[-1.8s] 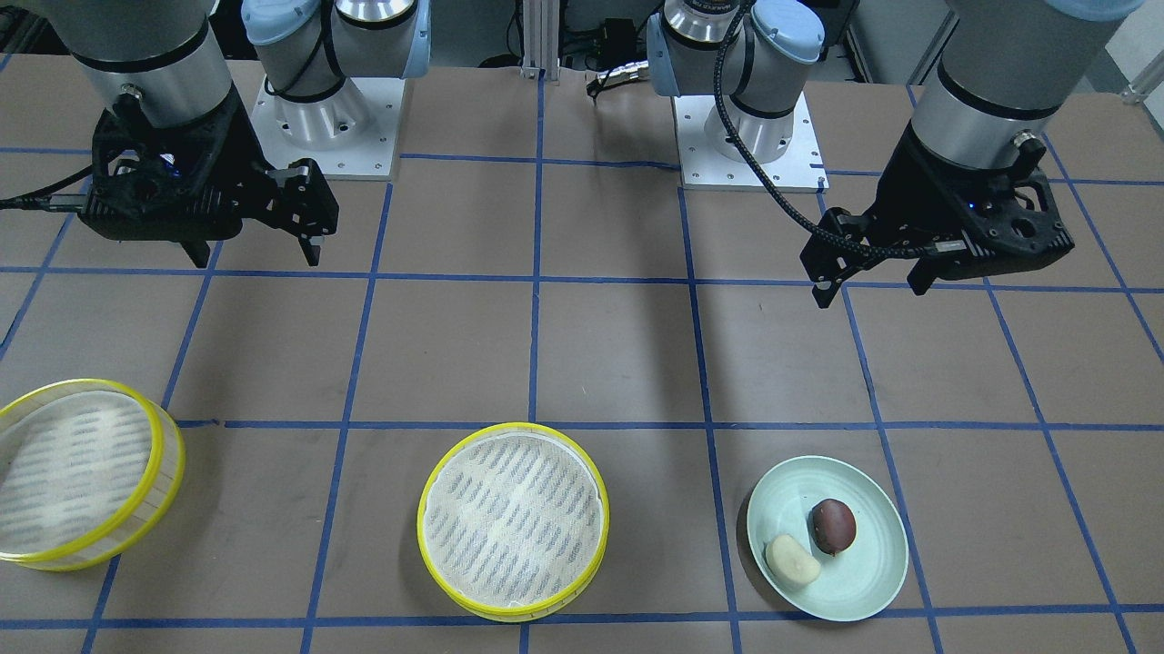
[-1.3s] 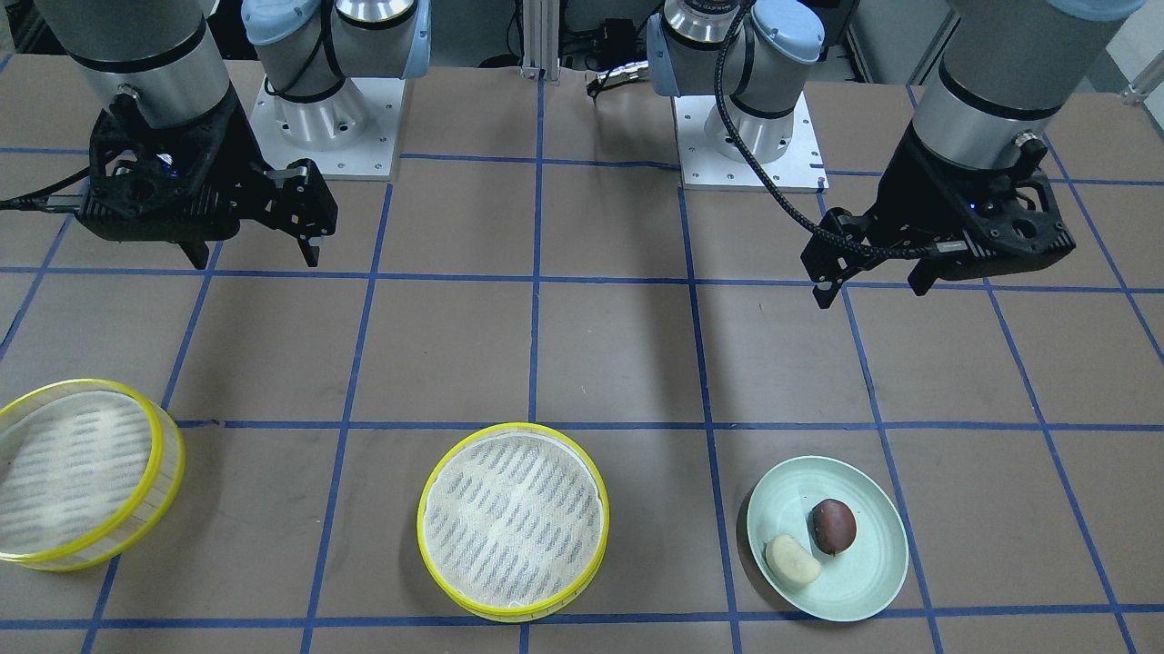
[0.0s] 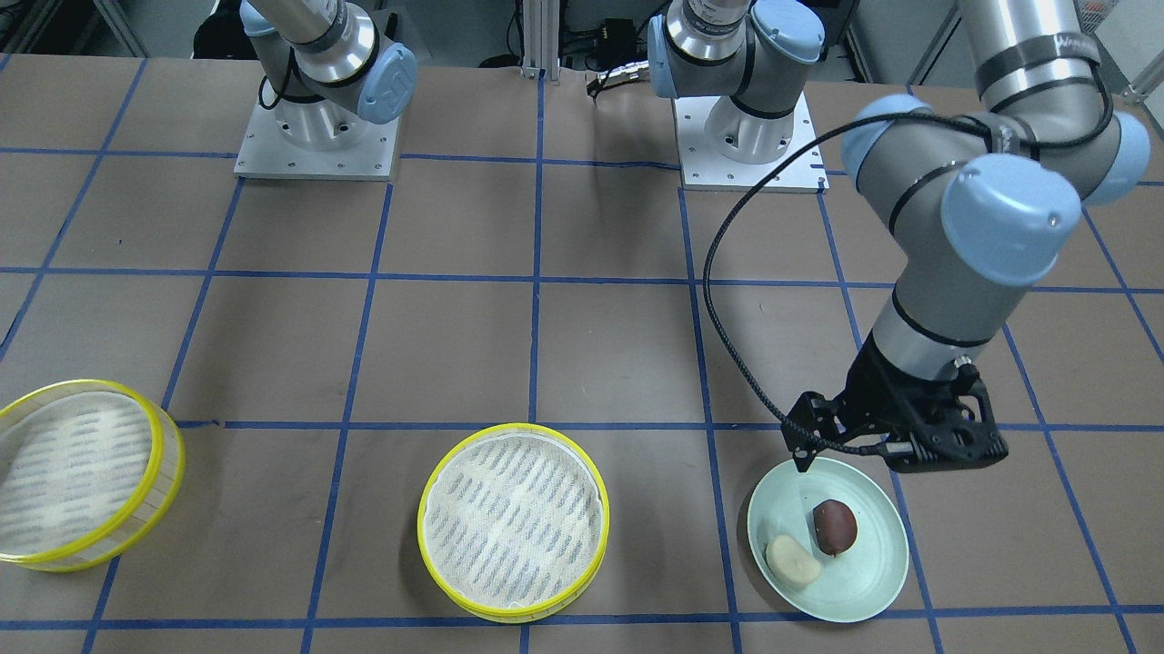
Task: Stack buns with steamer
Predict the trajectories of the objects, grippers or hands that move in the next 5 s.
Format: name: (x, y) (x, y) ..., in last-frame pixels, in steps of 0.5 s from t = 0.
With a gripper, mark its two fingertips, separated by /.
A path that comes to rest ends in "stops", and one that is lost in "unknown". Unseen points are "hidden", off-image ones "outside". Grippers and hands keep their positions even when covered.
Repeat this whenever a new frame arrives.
yellow-rimmed steamer tray: (75, 472) (75, 472) (75, 472) (75, 469) (77, 461) (86, 445) (113, 433) (175, 429) (237, 426) (305, 431) (392, 461)
white bun: (791, 560) (791, 560) (791, 560) hidden hidden hidden (622, 539) (592, 518) (561, 496) (538, 480) hidden
robot's left gripper: (874, 467)/(796, 473) (844, 531)/(772, 534) (826, 562)/(760, 564) (807, 572)/(779, 573) (815, 579)/(810, 579) (746, 579)/(741, 579) (592, 535)/(587, 536) (551, 494)/(545, 494) (575, 491)/(527, 495) (685, 497)/(610, 502) (843, 511)/(765, 508)
robot's right gripper: outside outside (12, 472)/outside outside outside outside outside (40, 400)/(31, 400) (110, 400)/(102, 400) (220, 407)/(212, 406) (354, 438)/(347, 437)

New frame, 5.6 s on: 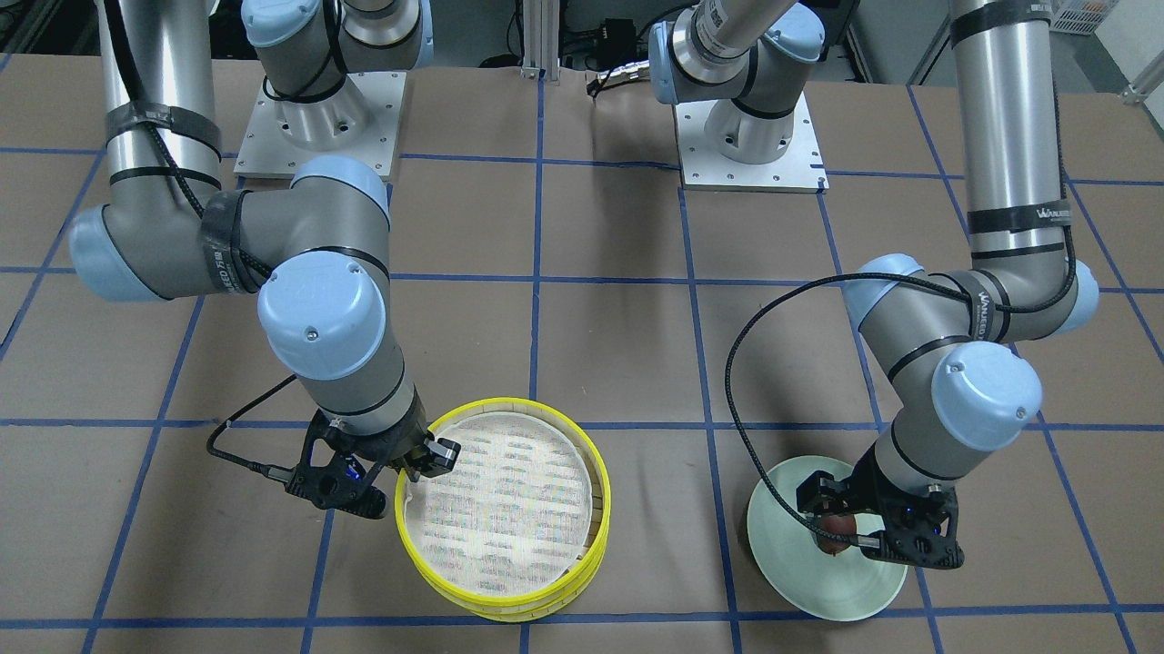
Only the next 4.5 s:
brown bun: (833, 525) (834, 534) (835, 543) (761, 529) (662, 507) (600, 490) (591, 489) stops
robot's left gripper: (880, 530)/(808, 520) (862, 541)/(799, 531) (838, 547)/(822, 546) (784, 550)/(773, 551) (666, 521)/(659, 523) (598, 497)/(590, 499) (597, 485)/(558, 495) (610, 468)/(542, 484) (725, 436)/(647, 446) (824, 362)/(736, 369)
robot's right gripper: (415, 470)/(409, 468) (421, 475)/(414, 473) (423, 476)/(417, 473) (424, 474)/(418, 472) (431, 474)/(414, 468) (449, 478)/(394, 459) (406, 431)/(326, 417) (338, 299)/(242, 298) (331, 251)/(232, 253) (330, 246)/(230, 252)

